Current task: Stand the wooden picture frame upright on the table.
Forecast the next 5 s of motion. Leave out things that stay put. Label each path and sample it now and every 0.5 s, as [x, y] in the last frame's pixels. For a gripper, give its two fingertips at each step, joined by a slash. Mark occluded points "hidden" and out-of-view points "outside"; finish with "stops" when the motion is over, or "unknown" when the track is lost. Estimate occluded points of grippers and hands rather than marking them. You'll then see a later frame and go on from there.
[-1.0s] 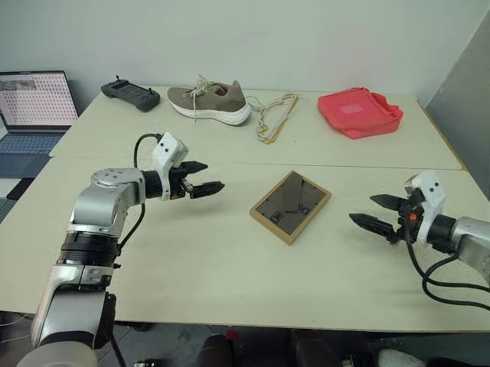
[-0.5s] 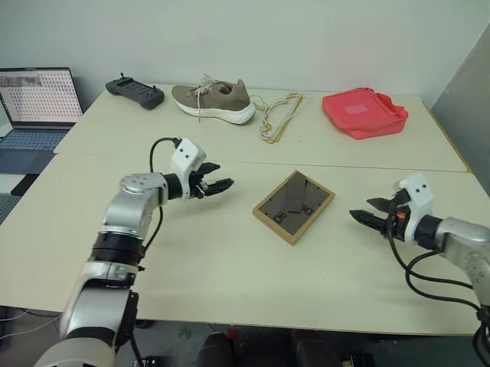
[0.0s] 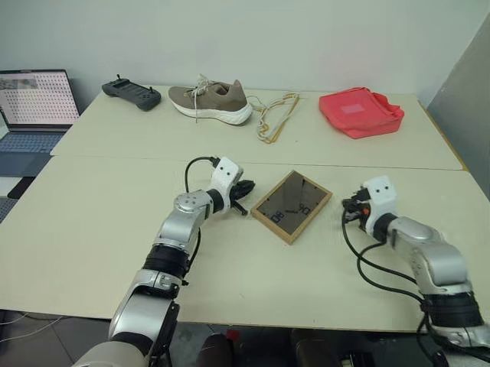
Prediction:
wooden picture frame: [292, 206] [285, 206] [271, 222] [268, 226] [268, 226] [264, 227] [261, 220] [260, 205] [258, 190] [259, 190] [263, 200]
left gripper: [253, 182]/[255, 185] [256, 203]/[258, 206] [243, 224]/[245, 227] [230, 240]/[233, 241] [241, 244]/[246, 242] [252, 242]/[257, 238] [253, 236]/[257, 234] [251, 225]/[255, 223] [249, 214]/[252, 212] [250, 214]/[253, 212] [251, 222]/[254, 221]
right gripper: [344, 200]/[341, 203] [315, 198]/[313, 201] [298, 215]/[296, 217] [297, 213]/[296, 215] [296, 217]/[294, 219] [290, 221]/[288, 223] [282, 209]/[278, 215] [273, 187]/[264, 200] [264, 166]/[250, 185] [265, 169]/[250, 194] [303, 181]/[293, 206]

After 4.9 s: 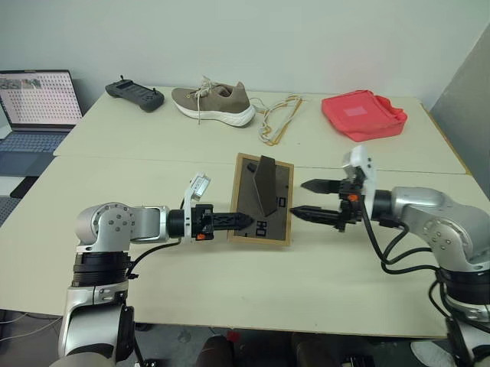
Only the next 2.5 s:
wooden picture frame: [261, 200] [269, 203] [273, 208] [275, 208] [285, 161] [280, 172]
left gripper: [250, 222]/[253, 220] [253, 222]/[256, 222] [258, 227]/[262, 227] [254, 219]/[263, 216] [230, 197]/[249, 208] [218, 191]/[240, 211]
right gripper: [300, 185]/[289, 209] [313, 167]/[309, 194] [292, 174]/[293, 192] [289, 178]/[291, 187] [284, 178]/[281, 184] [281, 195]/[276, 199]

